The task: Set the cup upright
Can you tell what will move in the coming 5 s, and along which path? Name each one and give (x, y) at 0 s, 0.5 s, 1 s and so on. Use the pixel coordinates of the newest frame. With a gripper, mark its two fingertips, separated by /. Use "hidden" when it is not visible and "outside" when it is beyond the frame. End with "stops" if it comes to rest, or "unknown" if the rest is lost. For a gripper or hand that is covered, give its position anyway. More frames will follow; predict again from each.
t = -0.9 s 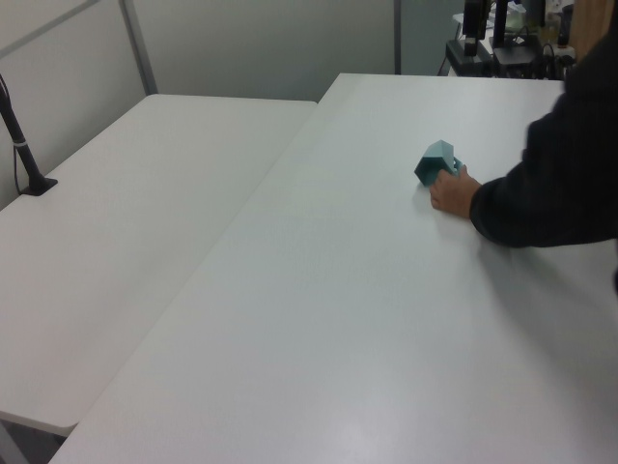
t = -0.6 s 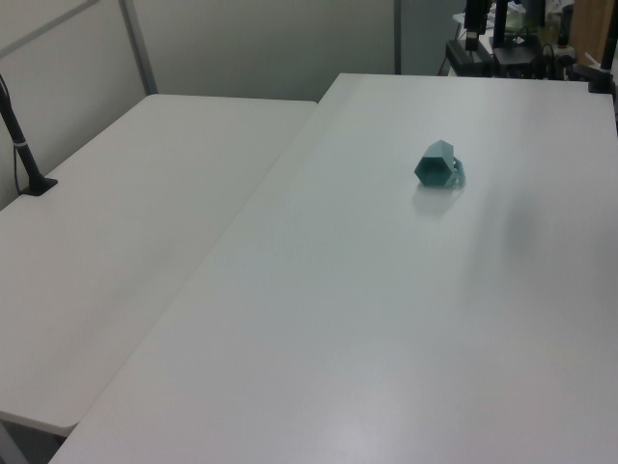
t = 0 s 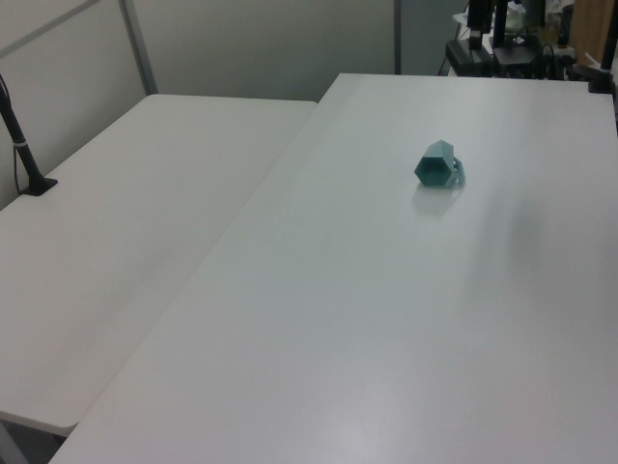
gripper: (484, 32)/(474, 47) (463, 57)/(451, 87) (452, 88)/(441, 127) (450, 106)/(443, 146) (445, 121)/(440, 162) (441, 133)/(436, 172) (440, 130)/(434, 168) (440, 133)/(436, 167) (436, 146)/(434, 156) (434, 145)/(433, 151) (432, 143)/(431, 149)

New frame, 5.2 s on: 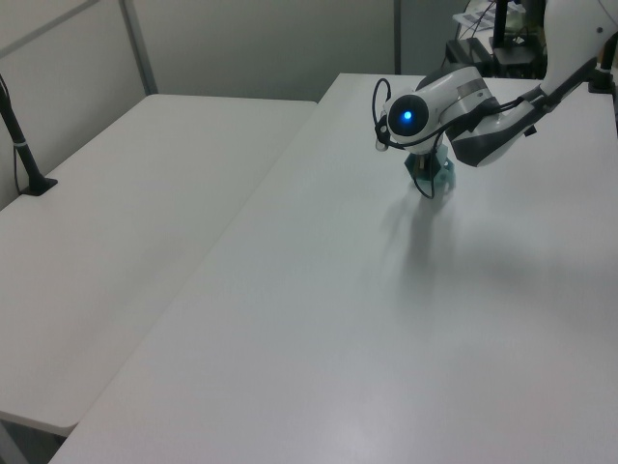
teal hexagonal cup: (429, 161) (425, 147) (428, 127) (429, 122) (420, 156) (407, 187) (411, 198) stops
gripper: (431, 143)/(430, 149) (430, 133)/(429, 135) (434, 113)/(433, 114) (437, 103)/(436, 104) (430, 139)/(429, 140) (418, 170)/(416, 171) (421, 181)/(420, 182) (423, 185)/(420, 186) (431, 173)/(413, 188) (434, 121)/(410, 139) (473, 54)/(460, 71)

